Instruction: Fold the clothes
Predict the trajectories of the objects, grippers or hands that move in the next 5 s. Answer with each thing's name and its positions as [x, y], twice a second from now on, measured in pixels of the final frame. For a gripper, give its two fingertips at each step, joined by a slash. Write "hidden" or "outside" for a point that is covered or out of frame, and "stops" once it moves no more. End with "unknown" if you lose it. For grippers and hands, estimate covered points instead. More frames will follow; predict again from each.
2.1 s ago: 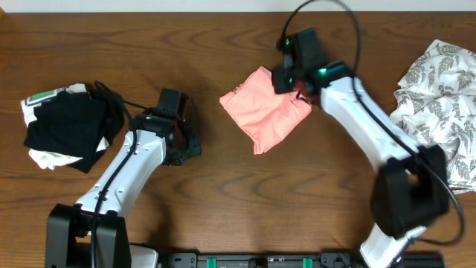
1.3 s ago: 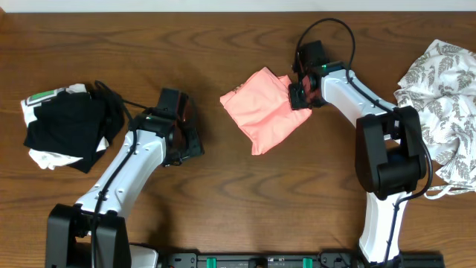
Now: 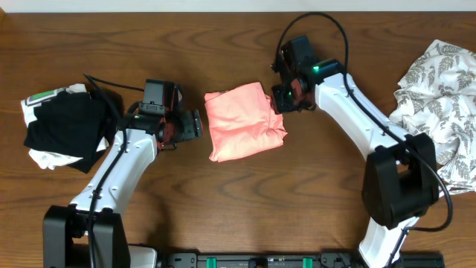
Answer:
folded pink garment: [243, 122] [243, 122] [243, 122] [243, 122] [243, 122] [243, 122] [243, 122] [243, 122] [244, 124] [241, 123] [219, 116]
robot's left gripper: [179, 129]/[203, 124] [178, 132]/[203, 127] [167, 142]/[192, 135] [162, 142]/[187, 134] [162, 142]/[187, 134] [171, 129]/[195, 122] [196, 130]/[216, 123] [219, 130]/[237, 125] [229, 131]/[231, 130] [228, 130]/[229, 130] [205, 117]/[206, 116]
robot's right gripper: [270, 106]/[286, 102] [267, 115]/[290, 110] [262, 124]/[286, 121] [259, 125]/[282, 122] [250, 129]/[268, 127] [250, 129]/[268, 127] [249, 129]/[268, 127] [250, 129]/[268, 127] [250, 129]/[268, 127] [248, 129]/[270, 127] [274, 97]/[298, 97]

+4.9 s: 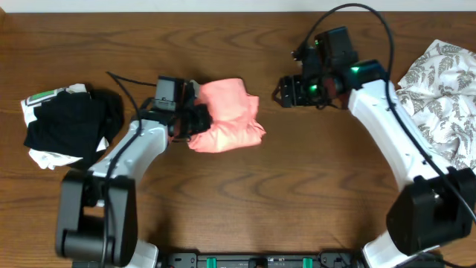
folded pink garment: [225, 117] [180, 109] [126, 96] [84, 88] [64, 96] [60, 111] [61, 118] stops
robot's left gripper: [210, 119]/[211, 119] [169, 113]/[169, 113] [119, 88]/[120, 88] [75, 85]/[76, 84] [54, 86]/[55, 86] [35, 122]/[50, 112] [16, 141]/[28, 130] outside/[14, 99] [8, 110]/[29, 103] [27, 132]/[46, 128] [23, 127]/[44, 123]
robot's right gripper: [273, 97]/[297, 96] [275, 102]/[299, 101] [276, 104]/[299, 104] [276, 105]/[300, 104] [276, 105]/[300, 104] [276, 106]/[300, 104] [276, 106]/[300, 105] [277, 108]/[301, 106] [277, 110]/[301, 109] stops

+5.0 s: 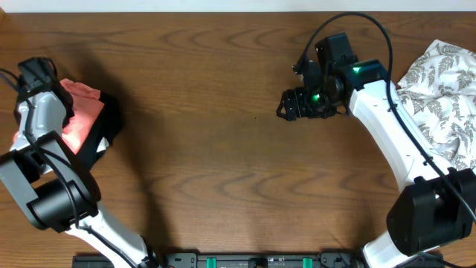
robot's left gripper: [23, 127]/[44, 123] [7, 102]/[41, 93] [54, 99]/[72, 92] [75, 104]/[91, 98] [63, 108]/[73, 103] [14, 135]/[22, 127] [40, 152]/[48, 147] [29, 149]/[49, 138] [49, 111]/[86, 88] [89, 91]/[122, 74] [99, 104]/[138, 92]
robot's right gripper: [278, 112]/[302, 111] [278, 112]/[302, 110] [278, 113]/[302, 111] [278, 113]/[302, 111] [280, 114]/[303, 112] [280, 114]/[304, 112] [280, 114]/[304, 112] [279, 113]/[304, 111] [284, 81]/[315, 79] [336, 82]/[372, 88] [352, 88]/[392, 94]

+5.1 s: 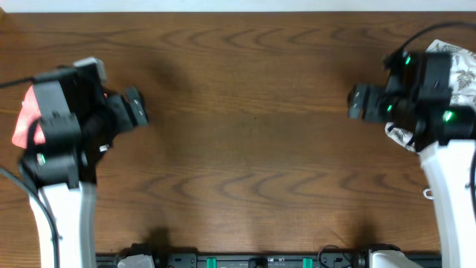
robot's left gripper: [106, 107]/[147, 99] [122, 150]/[162, 146] [123, 151]/[162, 146] [123, 151]/[162, 146] [122, 151]/[162, 146] [122, 151]/[162, 146] [122, 151]/[162, 146] [122, 151]/[162, 146] [122, 151]/[162, 146] [122, 151]/[162, 146] [123, 164]/[164, 161]
robot's right gripper: [347, 98]/[388, 103] [342, 143]/[382, 147] [342, 160]/[382, 165] [342, 161]/[383, 166] [359, 175]/[402, 178] [356, 163]/[398, 167] [352, 142]/[394, 142] [342, 150]/[384, 147] stops

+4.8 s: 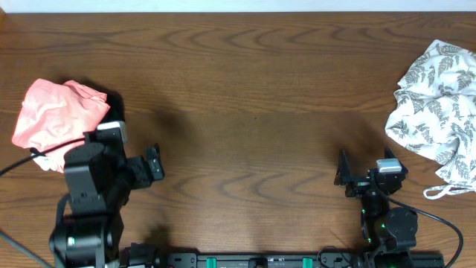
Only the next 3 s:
robot's left gripper: [121, 152]/[162, 148] [132, 161]/[171, 160] [124, 149]/[164, 147] [125, 153]/[164, 150] stops

